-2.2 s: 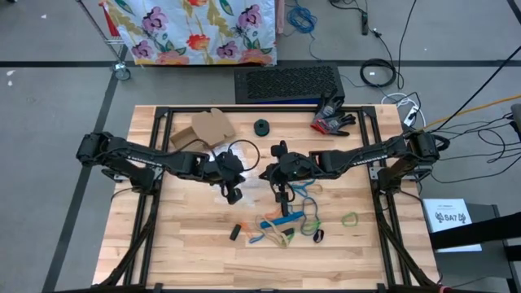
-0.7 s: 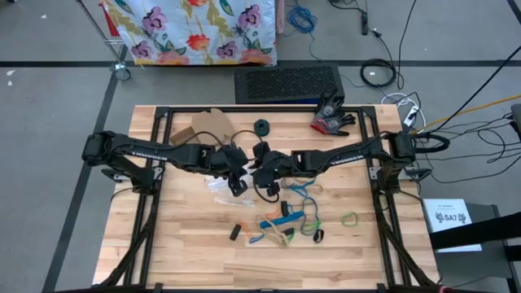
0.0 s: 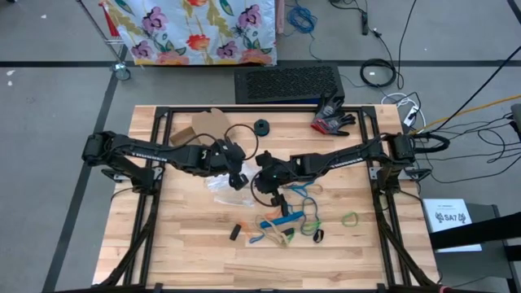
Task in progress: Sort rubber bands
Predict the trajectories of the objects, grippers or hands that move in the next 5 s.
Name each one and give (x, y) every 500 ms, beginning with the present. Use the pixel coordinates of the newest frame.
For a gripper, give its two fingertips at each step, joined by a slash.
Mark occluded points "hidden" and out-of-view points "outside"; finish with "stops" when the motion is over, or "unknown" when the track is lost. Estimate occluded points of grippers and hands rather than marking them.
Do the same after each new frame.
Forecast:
small clear plastic bag: (248, 173) (247, 173) (243, 173) (242, 170) (246, 171) (252, 176) (253, 179) stops
black band bundle: (284, 208) (284, 208) (284, 208) (284, 208) (284, 208) (284, 208) (284, 208) (284, 208) (284, 209) (280, 208) (253, 181)
robot's left gripper: (242, 160)/(242, 160) (236, 163)/(236, 163) (232, 159)/(232, 159) (226, 158)/(226, 158) (234, 170)/(234, 170) (237, 174)/(237, 174) (238, 178)/(238, 178) (238, 178)/(238, 178) (238, 178)/(238, 178) (238, 178)/(238, 178) (241, 183)/(241, 183)
robot's right gripper: (256, 187)/(255, 186) (254, 182)/(253, 178) (279, 175)/(278, 170) (303, 178)/(304, 175) (291, 181)/(292, 178) (288, 201)/(288, 197) (285, 203)/(284, 200) (286, 206)/(285, 194) (283, 209)/(282, 197) (281, 203)/(281, 202) (257, 177)/(257, 177)

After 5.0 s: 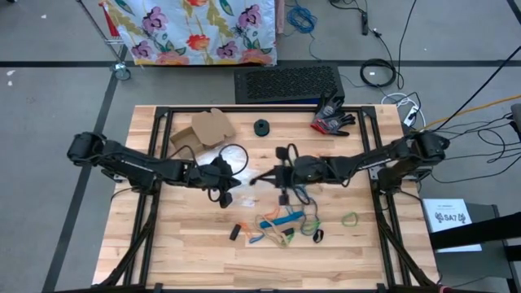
robot's left gripper: (241, 183)/(241, 183) (243, 179)/(243, 179) (245, 179)/(245, 179) (249, 177)/(249, 177) (249, 179)/(249, 179) (246, 181)/(246, 181) (243, 182)/(243, 182) (248, 180)/(248, 180) (243, 173)/(243, 173) stops
robot's right gripper: (257, 177)/(257, 177) (246, 182)/(246, 182) (245, 175)/(245, 175) (253, 182)/(253, 182) (252, 181)/(252, 181) (250, 181)/(250, 176) (254, 182)/(253, 173) (254, 183)/(252, 178) (257, 189)/(257, 189) (254, 185)/(254, 185) (252, 184)/(252, 184)

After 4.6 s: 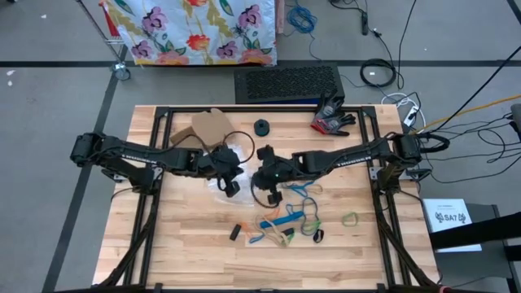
small clear plastic bag: (247, 177) (247, 177) (247, 177) (245, 179) (237, 186) (227, 190) (223, 188) stops
black band bundle: hidden hidden (247, 177) (244, 179) (236, 186) (224, 192) (222, 188) (221, 190) hidden hidden hidden
robot's left gripper: (243, 170)/(243, 170) (243, 171)/(243, 171) (243, 172)/(243, 172) (239, 171)/(239, 171) (232, 181)/(232, 181) (225, 193)/(225, 193) stops
robot's right gripper: (253, 177)/(253, 177) (252, 183)/(252, 183) (253, 185)/(252, 181) (253, 193)/(252, 189) (242, 214)/(239, 205) (232, 238)/(228, 227) (235, 236)/(231, 226) (236, 232)/(234, 226) (239, 219)/(239, 218) (240, 216)/(240, 215) (235, 225)/(233, 216)

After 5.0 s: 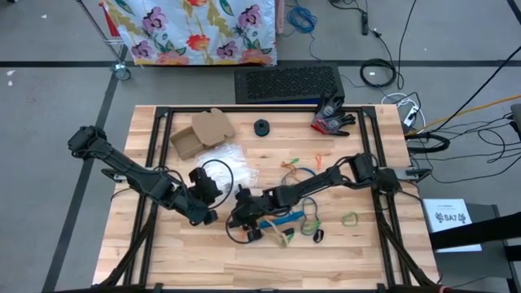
small clear plastic bag: (223, 188) (230, 188) (237, 187) (236, 190) (236, 192) stops
black band bundle: (235, 224) (236, 212) (236, 201) hidden hidden hidden hidden (231, 191) (233, 192) stops
robot's left gripper: (222, 192)/(222, 192) (223, 192)/(223, 192) (228, 187)/(228, 187) (234, 188)/(234, 188) (238, 190)/(238, 190) (238, 190)/(238, 190) (237, 190)/(237, 190) (230, 188)/(230, 188) (233, 190)/(233, 190) stops
robot's right gripper: (235, 225)/(233, 216) (243, 218)/(243, 217) (239, 196)/(239, 196) (238, 193)/(238, 193) (236, 189)/(236, 189) (234, 185)/(234, 183) (240, 191)/(239, 181) (240, 193)/(239, 184) (240, 197)/(238, 188) (249, 203)/(246, 194) (245, 193)/(243, 185)

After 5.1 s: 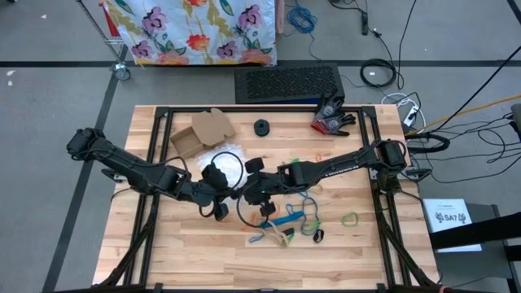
robot's left gripper: (236, 192)/(236, 192) (232, 182)/(232, 182) (229, 179)/(229, 179) (229, 183)/(229, 183) (229, 184)/(229, 184) (228, 190)/(228, 190) stops
robot's right gripper: (247, 191)/(245, 185) (246, 208)/(246, 208) (246, 194)/(246, 194) (249, 192)/(249, 190) (274, 197)/(274, 188) (305, 214)/(306, 207) (323, 226)/(325, 221) (321, 231)/(322, 226) (321, 234)/(323, 229) stops

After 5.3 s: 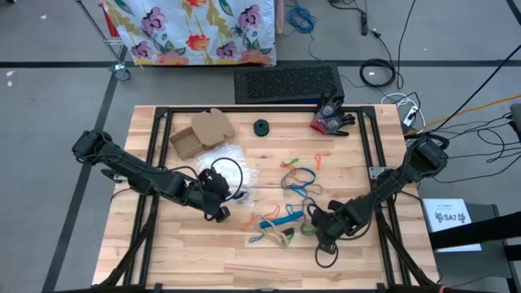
small clear plastic bag: (243, 195) (247, 190) (256, 185) (262, 182) (263, 181) (263, 180) (262, 180) (260, 180) (253, 177) (256, 179) (258, 181)
black band bundle: (240, 195) (245, 190) (254, 185) (260, 181) (260, 179) (260, 177) (260, 178) (257, 178) (251, 176) (254, 179) (256, 181)
black band bundle: (240, 196) (245, 191) (254, 186) (260, 182) (260, 180) (260, 178) (260, 179) (257, 179) (251, 177) (254, 180) (256, 181)
black looped band: hidden (305, 225) (270, 191) (262, 184) hidden hidden hidden (258, 180) (251, 177) (254, 180) (256, 181)
robot's left gripper: (231, 194)/(231, 194) (237, 188)/(237, 188) (250, 186)/(250, 186) (262, 180)/(262, 180) (265, 179)/(265, 179) (265, 176)/(265, 176) (261, 177)/(261, 177) (254, 175)/(254, 175) (248, 174)/(248, 174) (249, 180)/(249, 180) (251, 182)/(251, 182)
robot's right gripper: (323, 233)/(324, 231) (302, 221)/(302, 221) (267, 178)/(267, 178) (261, 177)/(261, 177) (268, 172)/(268, 172) (266, 174)/(266, 173) (264, 176)/(267, 166) (285, 177)/(289, 167) (309, 200)/(311, 191) (300, 226)/(300, 219) (291, 233)/(290, 226)

